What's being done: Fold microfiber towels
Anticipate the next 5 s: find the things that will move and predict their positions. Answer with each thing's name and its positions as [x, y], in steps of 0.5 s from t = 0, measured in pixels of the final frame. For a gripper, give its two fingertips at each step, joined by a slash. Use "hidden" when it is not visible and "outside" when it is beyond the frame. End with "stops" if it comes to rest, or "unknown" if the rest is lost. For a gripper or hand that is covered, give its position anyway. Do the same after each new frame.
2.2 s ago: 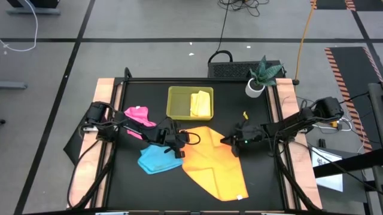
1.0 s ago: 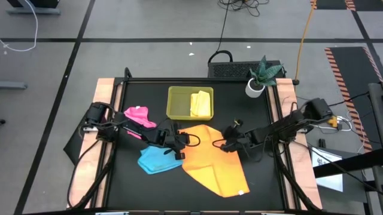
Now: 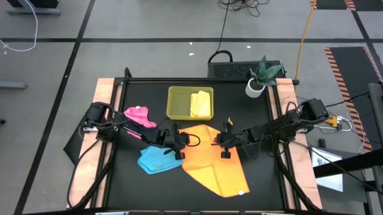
left gripper: [180, 132]/[181, 134] [180, 132]/[181, 134] [180, 131]/[181, 133] [183, 124]/[184, 128] [183, 133]/[184, 140] [185, 144]/[186, 152] [190, 159]/[191, 166] [194, 171]/[195, 178] [192, 169]/[193, 176] stops
right gripper: [214, 139]/[211, 145] [214, 136]/[213, 142] [227, 121]/[228, 124] [234, 118]/[235, 120] [220, 149]/[220, 153] [215, 170]/[215, 174] [223, 176]/[224, 180] [231, 181]/[231, 184] [232, 184]/[233, 187] stops

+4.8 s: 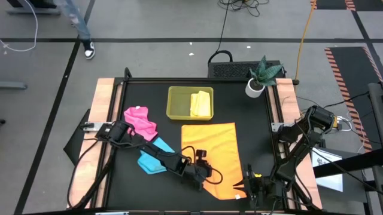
orange microfiber towel: [212, 159] [212, 159] [212, 159] [212, 160] [212, 161] [216, 166] [220, 170] [220, 162] stops
left gripper: [191, 168]/[191, 175] [188, 173]/[190, 176] [193, 174]/[193, 176] [191, 183]/[192, 186] [190, 189]/[191, 191] [193, 192]/[193, 194] [198, 186]/[198, 188] [200, 159]/[200, 160] [198, 150]/[198, 151] [200, 164]/[200, 166] [198, 150]/[198, 152]
right gripper: [233, 185]/[233, 188] [233, 186]/[233, 189] [232, 186]/[233, 189] [240, 182]/[241, 190] [245, 184]/[245, 192] [248, 198]/[247, 201] [250, 198]/[250, 200] [244, 165]/[244, 167] [245, 155]/[245, 157] [251, 179]/[251, 181] [249, 159]/[249, 161]

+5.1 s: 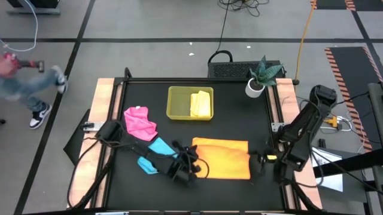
orange microfiber towel: [221, 159] [222, 158] [221, 158] [219, 158] [218, 156] [216, 154] [214, 153] stops
left gripper: [197, 145]/[197, 147] [199, 141]/[199, 143] [196, 141]/[196, 142] [194, 140]/[194, 142] [193, 139]/[193, 141] [192, 137]/[193, 139] [194, 136]/[195, 141] [194, 137]/[196, 143] [191, 141]/[193, 148] [188, 151]/[191, 158] [188, 154]/[191, 162]
right gripper: [248, 152]/[248, 154] [249, 142]/[249, 143] [245, 141]/[245, 143] [242, 140]/[242, 142] [241, 138]/[241, 140] [241, 137]/[241, 140] [237, 139]/[236, 143] [236, 136]/[237, 140] [233, 144]/[235, 147] [232, 155]/[232, 157] [234, 156]/[235, 158]

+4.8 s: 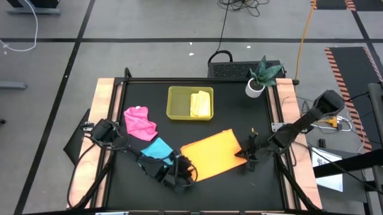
orange microfiber towel: [212, 155] [212, 155] [217, 151] [218, 152] [218, 155] [219, 157] [221, 159] [223, 161] [223, 161] [222, 162] [218, 168]
left gripper: [187, 158]/[190, 165] [189, 148]/[193, 156] [194, 153]/[199, 163] [196, 160]/[199, 169] [199, 163]/[201, 172] [202, 167]/[204, 174] [206, 174]/[207, 180] [209, 180]/[210, 187] [206, 175]/[210, 187] [208, 183]/[209, 189] [203, 191]/[205, 193]
right gripper: [235, 154]/[235, 156] [233, 159]/[234, 161] [235, 150]/[235, 152] [232, 149]/[233, 151] [231, 157]/[231, 159] [233, 166]/[233, 170] [240, 171]/[237, 181] [246, 176]/[241, 190] [247, 177]/[242, 191] [247, 179]/[242, 192] [248, 186]/[243, 197]

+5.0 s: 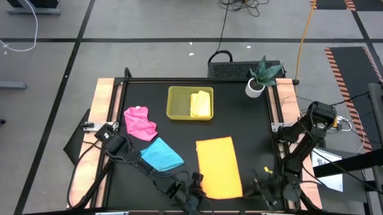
orange microfiber towel: [218, 168] [218, 166] [217, 165] [217, 165] [218, 167] [219, 169] [220, 171] [221, 168] [221, 165] [221, 162] [221, 160]
left gripper: [203, 191]/[205, 193] [206, 185]/[206, 187] [205, 182]/[205, 184] [205, 182]/[205, 184] [205, 183]/[205, 185] [206, 185]/[206, 186] [207, 186]/[207, 188] [206, 171]/[206, 173] [205, 160]/[205, 162] [204, 155]/[204, 157] [202, 150]/[203, 152]
right gripper: [248, 186]/[243, 197] [245, 191]/[242, 200] [242, 186]/[239, 197] [238, 188]/[237, 193] [236, 189]/[236, 191] [236, 186]/[236, 188] [236, 183]/[236, 185] [236, 167]/[236, 168] [235, 155]/[236, 156] [233, 150]/[234, 152] [232, 145]/[232, 147]

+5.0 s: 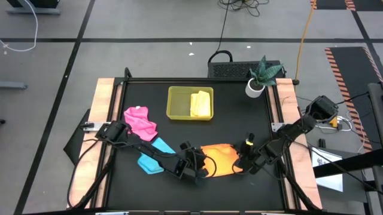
left gripper: [202, 150]/[203, 152] [202, 149]/[203, 150] [202, 149]/[203, 150] [203, 146]/[210, 150] [201, 147]/[206, 151] [206, 153]/[211, 159] [203, 156]/[207, 165] [202, 157]/[207, 165] [204, 163]/[207, 170] [204, 163]/[207, 170] [202, 158]/[205, 165]
right gripper: [232, 145]/[232, 147] [233, 144]/[233, 146] [235, 143]/[234, 145] [231, 148]/[230, 152] [233, 142]/[235, 150] [229, 163]/[229, 165] [231, 168]/[232, 170] [231, 162]/[231, 164] [230, 166]/[231, 168] [230, 166]/[231, 168] [230, 159]/[231, 161]

